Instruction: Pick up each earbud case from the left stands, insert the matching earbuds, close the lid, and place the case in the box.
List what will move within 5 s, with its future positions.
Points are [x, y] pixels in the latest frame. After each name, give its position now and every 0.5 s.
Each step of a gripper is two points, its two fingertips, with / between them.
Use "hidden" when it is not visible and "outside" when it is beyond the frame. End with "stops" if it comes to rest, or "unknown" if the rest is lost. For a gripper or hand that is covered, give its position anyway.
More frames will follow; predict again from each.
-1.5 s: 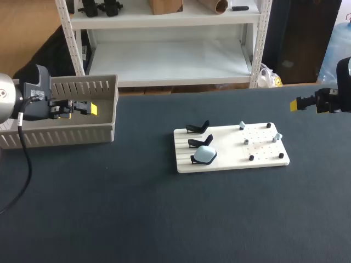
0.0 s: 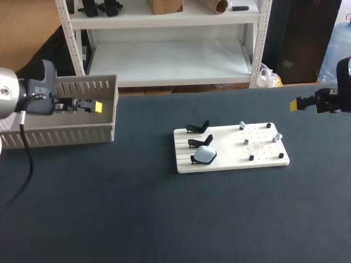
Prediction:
robot's left gripper: [75, 110]/[99, 109] [94, 91]/[113, 104] [120, 101]/[128, 122] [143, 121]/[148, 148] [159, 130]/[160, 155] [178, 137]/[178, 161] [187, 148]/[188, 159] [193, 147]/[194, 160] [197, 148]/[198, 160] [201, 149]/[202, 160] [202, 149]/[203, 160]

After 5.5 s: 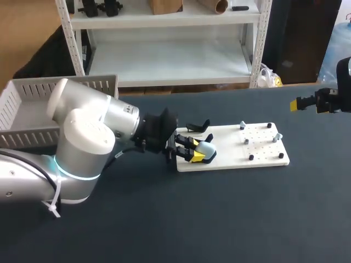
light blue earbud case: [205, 150] [207, 140] [207, 135] [207, 135] [208, 135] [210, 135] [210, 137] stops
robot's left gripper: [203, 150]/[203, 156] [204, 140]/[204, 146] [205, 135]/[206, 142] [205, 135]/[206, 142] [209, 136]/[209, 143] [210, 134]/[210, 141] [209, 138]/[209, 145] stops
robot's right gripper: [293, 108]/[317, 110] [293, 108]/[317, 110] [293, 108]/[317, 110] [293, 108]/[317, 110] [293, 108]/[317, 110] [287, 111]/[311, 109] [268, 130]/[290, 123] [252, 141]/[275, 132] [236, 150]/[259, 139] [222, 150]/[245, 140] [215, 149]/[238, 140]

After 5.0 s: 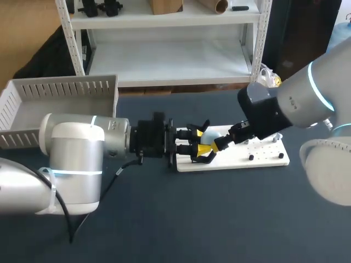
robot's right gripper: [215, 149]/[238, 140] [215, 149]/[238, 141] [215, 148]/[238, 140] [215, 145]/[238, 137] [215, 138]/[238, 131] [227, 111]/[251, 101] [276, 109]/[302, 94] [280, 133]/[302, 112] [277, 138]/[293, 122] [275, 139]/[289, 126] [276, 139]/[286, 129]

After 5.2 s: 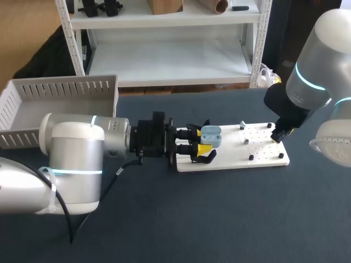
light blue earbud: hidden hidden hidden hidden [281, 127] [277, 124] [263, 124] [245, 128] [226, 132] [217, 134] [216, 132]
robot's right gripper: [277, 141]/[287, 132] [277, 141]/[286, 133] [278, 141]/[286, 134] [280, 140]/[284, 137] [283, 132]/[286, 129] [283, 123]/[288, 120] [260, 125]/[266, 121] [260, 128]/[266, 125] [241, 127]/[248, 126] [230, 132]/[237, 131] [222, 131]/[229, 132]

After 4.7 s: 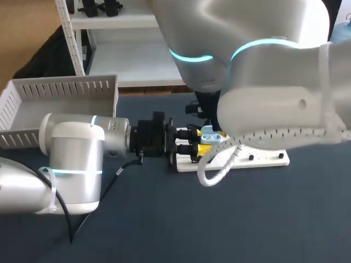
robot's right gripper: [229, 134]/[236, 133] [217, 129]/[223, 130] [213, 130]/[220, 132] [212, 130]/[218, 132] [212, 132]/[218, 133] [214, 132]/[219, 134] [213, 133]/[219, 135] [214, 134]/[220, 136] [214, 135]/[220, 137] [215, 137]/[220, 139] [209, 135]/[223, 140]

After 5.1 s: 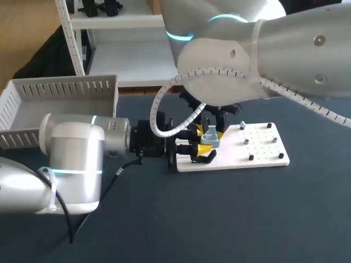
light blue earbud: [242, 124] [242, 124] [242, 124] [242, 124] [242, 124] [242, 124] [242, 124] [242, 124] [242, 124] [242, 123] [252, 114]
robot's right gripper: [208, 133]/[221, 138] [228, 115]/[243, 118] [244, 105]/[259, 109] [240, 115]/[255, 118] [238, 123]/[252, 126] [237, 123]/[250, 127] [237, 123]/[247, 127] [238, 124]/[247, 127] [240, 126]/[247, 128] [241, 125]/[246, 127] [249, 115]/[254, 117]

